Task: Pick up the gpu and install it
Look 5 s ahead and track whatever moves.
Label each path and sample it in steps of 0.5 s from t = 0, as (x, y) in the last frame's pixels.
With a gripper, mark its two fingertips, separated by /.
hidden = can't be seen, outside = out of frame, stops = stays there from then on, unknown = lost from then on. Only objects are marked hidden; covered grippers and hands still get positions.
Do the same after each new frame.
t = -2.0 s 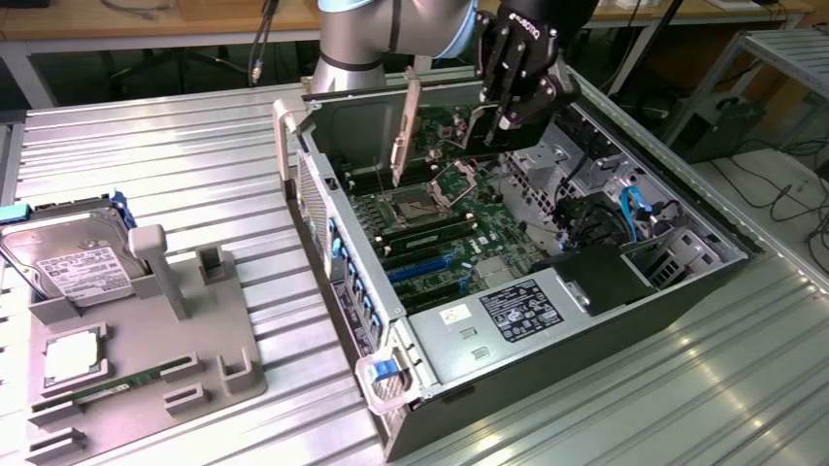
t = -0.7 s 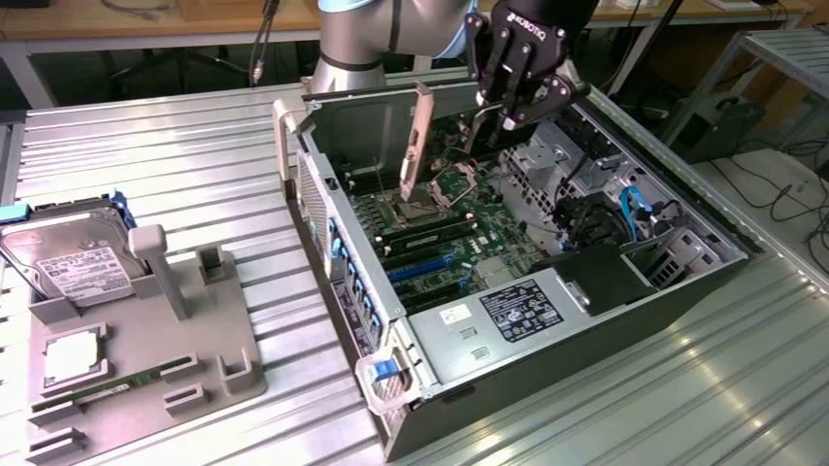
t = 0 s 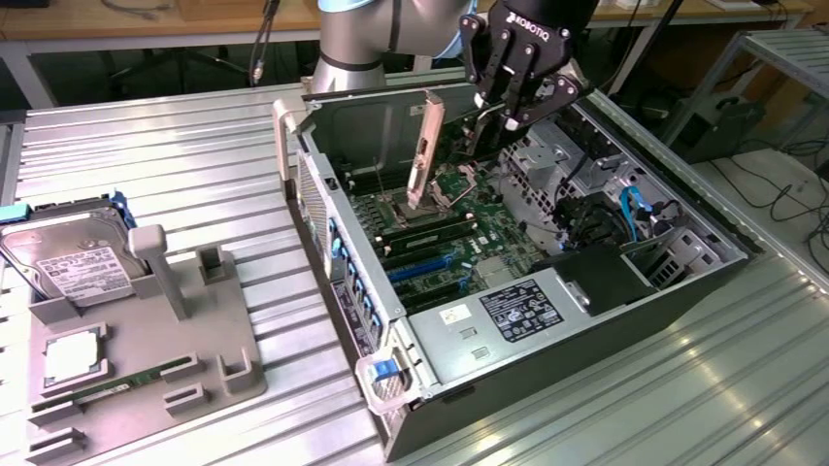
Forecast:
green graphics card with black fan: (477, 135) (478, 136) (480, 138) (482, 140) (485, 142) (488, 144) (491, 145) (494, 146) stops

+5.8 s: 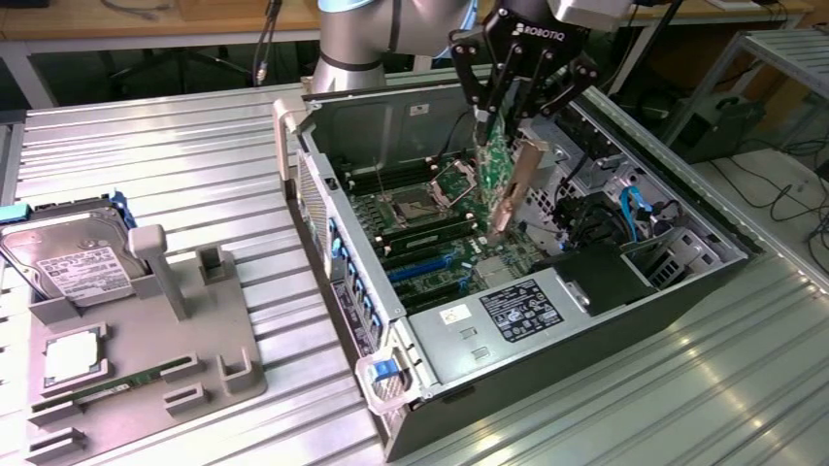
green graphics card with black fan: (500, 149) (496, 149) (491, 149) (487, 150) (484, 150) (481, 151) (478, 152) (474, 153) (471, 154) stops
gripper: (484, 141)/(502, 144) (483, 142)/(501, 146) (482, 142)/(499, 147) (482, 142)/(499, 148) (480, 142)/(497, 148) (478, 143)/(494, 150) (477, 145)/(492, 153) (476, 147)/(491, 155) (476, 148)/(489, 158) stops

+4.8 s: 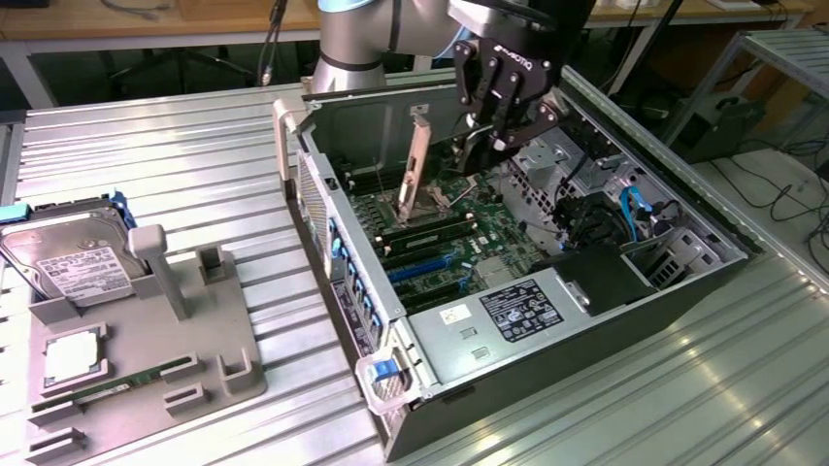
green graphics card with black fan: (468, 155) (466, 156) (465, 158) (462, 163) (458, 172) (454, 179) (451, 186) (449, 193) (448, 196) (447, 198) (443, 202)
gripper: (475, 151)/(487, 161) (475, 152)/(485, 163) (475, 154)/(484, 165) (473, 161)/(482, 172) (469, 170)/(478, 181) (467, 178)/(474, 189) (463, 183)/(471, 194) (460, 189)/(468, 200) (460, 192)/(468, 203) (458, 195)/(466, 206) (454, 198)/(462, 209)

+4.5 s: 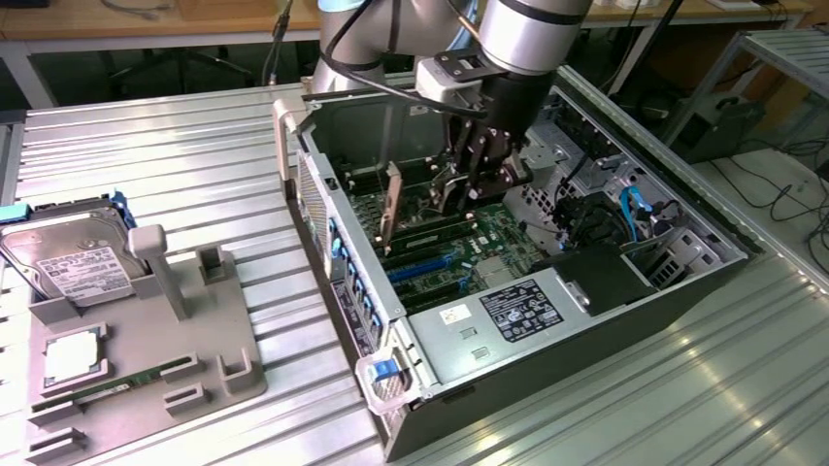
green graphics card with black fan: (447, 198) (443, 202) (442, 203) (442, 204) (441, 205) (440, 207) (440, 208) (436, 216) (431, 225) (421, 239) (416, 248)
gripper: (458, 195)/(466, 206) (454, 198)/(462, 209) (453, 200)/(461, 211) (452, 201)/(460, 212) (452, 202)/(459, 213) (451, 203)/(459, 214) (451, 204)/(459, 215) (449, 207)/(457, 217) (441, 226)/(448, 237) (428, 245)/(434, 256) (426, 249)/(432, 260)

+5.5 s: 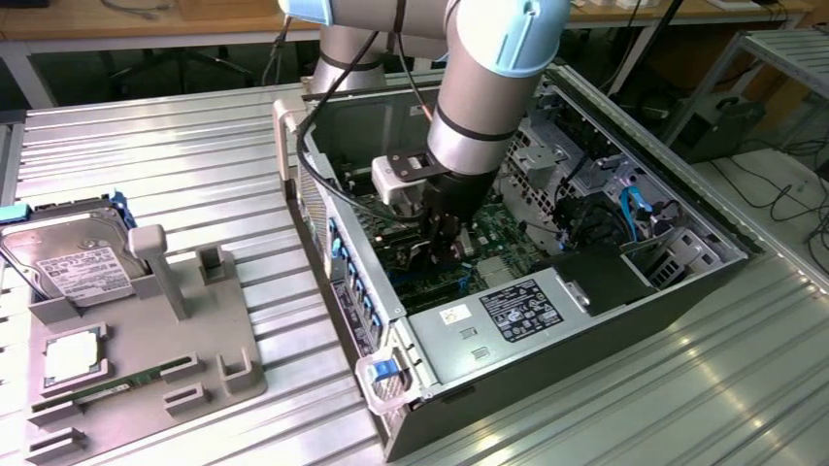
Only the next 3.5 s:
gripper: (424, 255)/(430, 266) (424, 255)/(430, 266) (422, 258)/(428, 269) (421, 259)/(427, 270) (422, 258)/(428, 270) (422, 248)/(432, 268) (426, 236)/(436, 256) (429, 224)/(441, 244)

